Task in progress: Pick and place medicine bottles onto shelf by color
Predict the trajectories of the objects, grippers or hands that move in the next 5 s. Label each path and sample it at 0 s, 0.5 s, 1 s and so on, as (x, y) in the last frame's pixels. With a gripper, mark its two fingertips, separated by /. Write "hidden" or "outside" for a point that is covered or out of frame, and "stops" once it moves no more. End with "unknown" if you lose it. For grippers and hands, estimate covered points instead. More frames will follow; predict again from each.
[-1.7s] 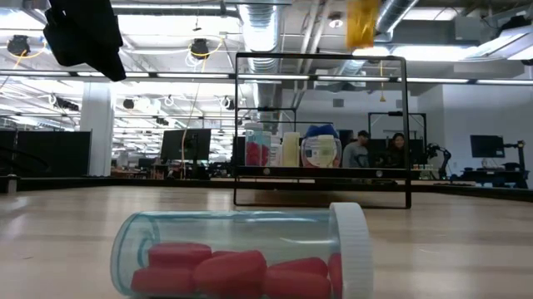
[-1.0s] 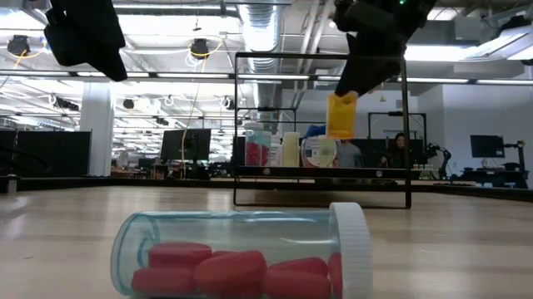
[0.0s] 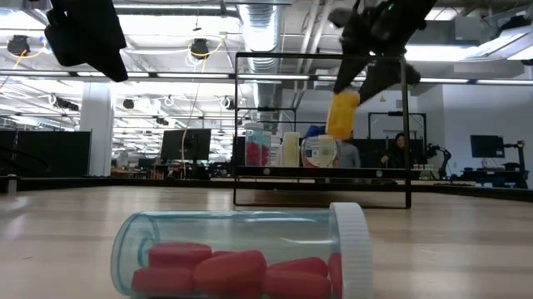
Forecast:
orange pill bottle: (342, 115) (341, 130) (340, 145) (339, 148) stops
robot's left gripper: (124, 79)/(121, 52) (125, 79)/(117, 55) (123, 83)/(113, 60) (122, 83)/(112, 61) (122, 83)/(112, 61) (122, 84)/(112, 62) (118, 85)/(108, 63) (134, 31)/outside (99, 23)/outside outside outside
robot's right gripper: (334, 85)/(351, 98) (333, 122)/(354, 131) (328, 129)/(350, 137) (329, 127)/(351, 136) (326, 125)/(348, 136) (320, 114)/(347, 130) outside/(340, 12) outside outside outside/(381, 104) (377, 153)/(351, 178)

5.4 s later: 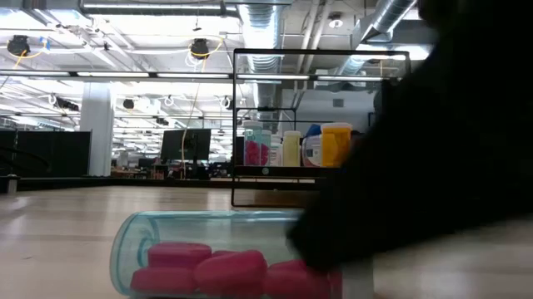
robot's right gripper: (308, 217)/(316, 212) (324, 291)/(321, 247) (308, 258)/(310, 245) (403, 8)/(371, 75) outside outside outside outside outside outside outside

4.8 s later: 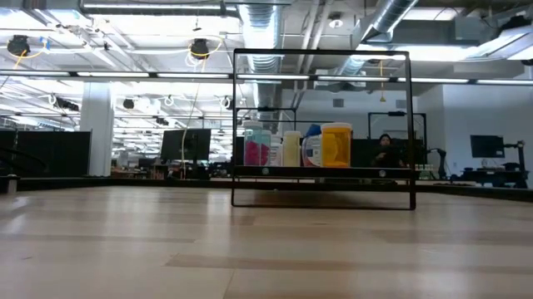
clear blue bottle with pink pills: hidden hidden hidden hidden hidden hidden hidden hidden (334, 6) (328, 32) (323, 58)
robot's right gripper: outside outside outside outside outside outside outside outside outside (322, 27)/(324, 33) (322, 52)/(314, 57)

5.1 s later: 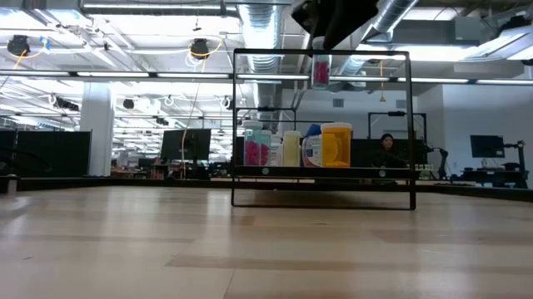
clear blue bottle with pink pills: (321, 63) (320, 70) (319, 76) (316, 93) (311, 125) (305, 134) (305, 143) (284, 147) (287, 147) (288, 139) (294, 142)
robot's right gripper: (324, 50)/(313, 55) (320, 71)/(303, 70) (322, 77)/(305, 75) (327, 81)/(307, 79) (321, 113)/(301, 112) (320, 124)/(301, 122) (316, 134)/(296, 132) (291, 137)/(273, 134) (300, 143)/(278, 140) (291, 135)/(274, 132) (308, 133)/(289, 132)

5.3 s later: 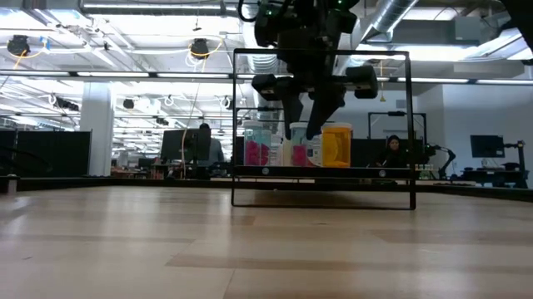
robot's left gripper: outside outside outside outside (174, 16)/outside (191, 51)/(194, 37) (203, 72)/(205, 61) (197, 83)/(196, 69) (190, 98)/(187, 86) (189, 102)/(185, 90) (182, 107)/(177, 97)
robot's right gripper: (308, 137)/(289, 136) (309, 140)/(283, 138) (315, 111)/(290, 113) (328, 40)/(310, 49) (353, 26)/(337, 37) (369, 64)/(360, 70) (370, 98)/(364, 103) (372, 107)/(366, 111) (380, 127)/(375, 131) (385, 135)/(382, 137) (385, 134)/(383, 139)

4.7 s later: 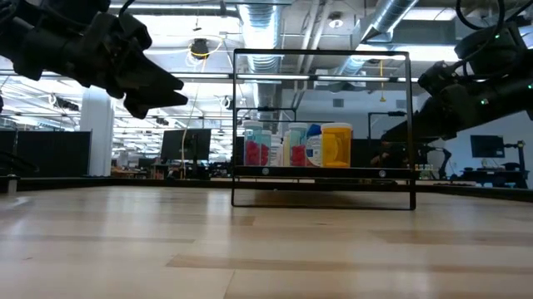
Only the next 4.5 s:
robot's left gripper: (187, 101)/(183, 88) (176, 112)/(170, 101) (164, 146)/(164, 137) (124, 196)/(125, 193) (128, 182)/(128, 179) (148, 124)/(147, 112) (150, 99)/(149, 84) (149, 93)/(151, 79) (146, 95)/(151, 83) (142, 98)/(148, 87)
robot's right gripper: (385, 134)/(382, 138) (385, 134)/(383, 139) (386, 134)/(383, 139) (386, 135)/(383, 139) (390, 134)/(387, 139) (400, 120)/(395, 126) (404, 99)/(402, 107) (404, 96)/(407, 102) (407, 103)/(414, 108) (417, 108)/(428, 112)

